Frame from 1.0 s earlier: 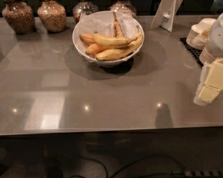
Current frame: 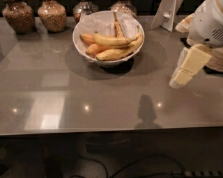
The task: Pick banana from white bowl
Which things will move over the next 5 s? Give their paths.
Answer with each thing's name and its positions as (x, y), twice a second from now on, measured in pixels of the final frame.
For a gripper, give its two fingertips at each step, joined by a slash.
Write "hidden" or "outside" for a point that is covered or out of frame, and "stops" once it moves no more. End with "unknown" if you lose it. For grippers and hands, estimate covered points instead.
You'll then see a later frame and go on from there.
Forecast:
robot gripper: (175, 86)/(176, 29) (149, 73)/(155, 21) (126, 64)/(136, 18) (117, 59)/(127, 17) (108, 53)/(120, 17) (98, 47)/(113, 16) (92, 42)/(106, 18) (93, 42)/(106, 22) (94, 47)/(105, 28) (100, 48)/(108, 32) (104, 49)/(110, 36)

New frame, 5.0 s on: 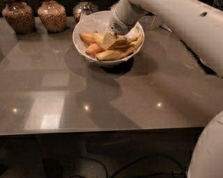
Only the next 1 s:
yellow banana: (114, 41) (113, 39) (110, 32)
robot gripper: (104, 49)/(110, 36) (105, 46)/(109, 35) (105, 40)/(109, 29)

